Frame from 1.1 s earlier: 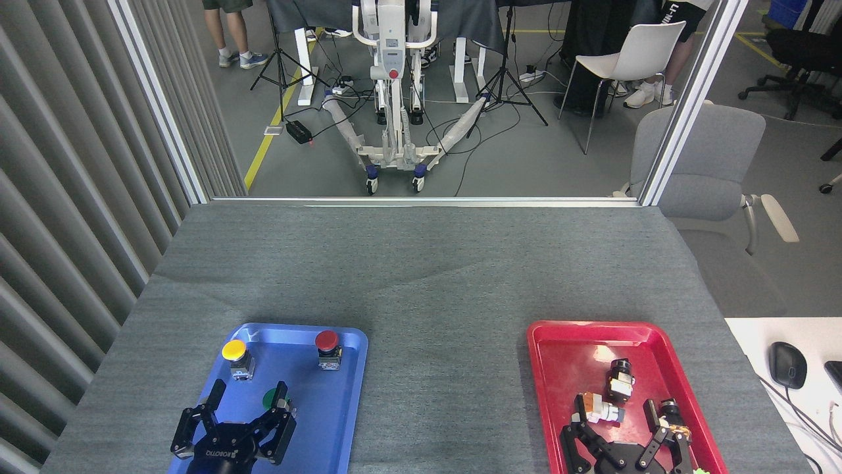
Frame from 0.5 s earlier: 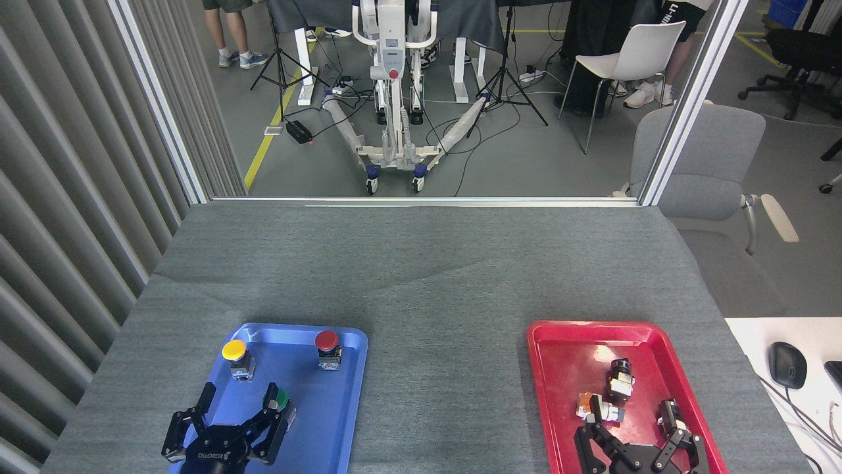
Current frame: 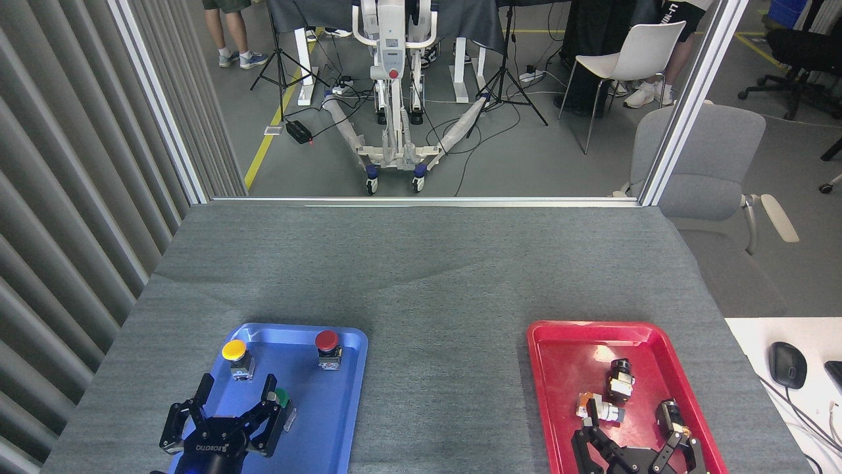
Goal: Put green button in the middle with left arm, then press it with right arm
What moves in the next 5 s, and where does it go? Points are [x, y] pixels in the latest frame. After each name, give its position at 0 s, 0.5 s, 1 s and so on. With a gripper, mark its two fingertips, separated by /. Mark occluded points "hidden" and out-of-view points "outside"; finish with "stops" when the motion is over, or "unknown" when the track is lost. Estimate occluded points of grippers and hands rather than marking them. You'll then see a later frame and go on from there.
green push button: [279, 408] [279, 408] [279, 408] [279, 408] [279, 408] [279, 408] [279, 408] [279, 408] [280, 408] [351, 387] [430, 375]
robot's left gripper: [210, 371]/[268, 371] [211, 374]/[268, 374] [207, 380]/[264, 380] [214, 383]/[270, 387] [214, 385]/[270, 389] [214, 386]/[269, 390] [219, 410]/[270, 420] [248, 410]/[293, 423] [280, 397]/[287, 398] [353, 361]/[353, 361] [454, 367]/[454, 367]
robot's right gripper: [658, 406]/[593, 402] [658, 409]/[593, 405] [645, 398]/[581, 394] [628, 389]/[566, 386] [634, 395]/[572, 391] [631, 390]/[569, 387] [633, 391]/[570, 388] [627, 392]/[564, 389] stops

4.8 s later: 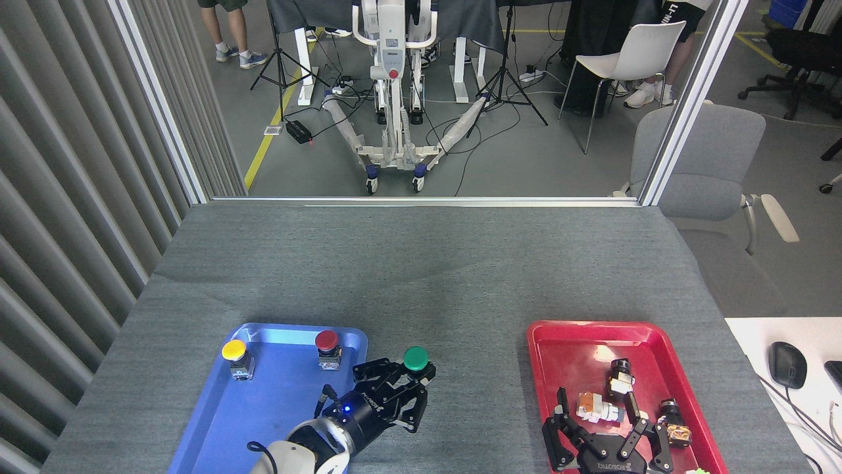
green push button: [416, 367] [447, 384] [457, 392] stops
robot's left gripper: [430, 357]/[430, 357] [461, 378]/[462, 379] [442, 367]/[481, 397] [395, 361]/[442, 388] [240, 389]/[297, 395] [230, 390]/[287, 395] [228, 390]/[285, 395] [199, 398]/[257, 396] [184, 386]/[244, 386] stops
robot's right gripper: [625, 394]/[563, 391] [624, 394]/[563, 391] [621, 395]/[559, 392] [608, 393]/[555, 391] [546, 388]/[546, 388] [512, 378]/[512, 378] [478, 377]/[478, 377] [465, 377]/[465, 377] [461, 382]/[461, 382] [524, 379]/[470, 383] [606, 395]/[546, 394]

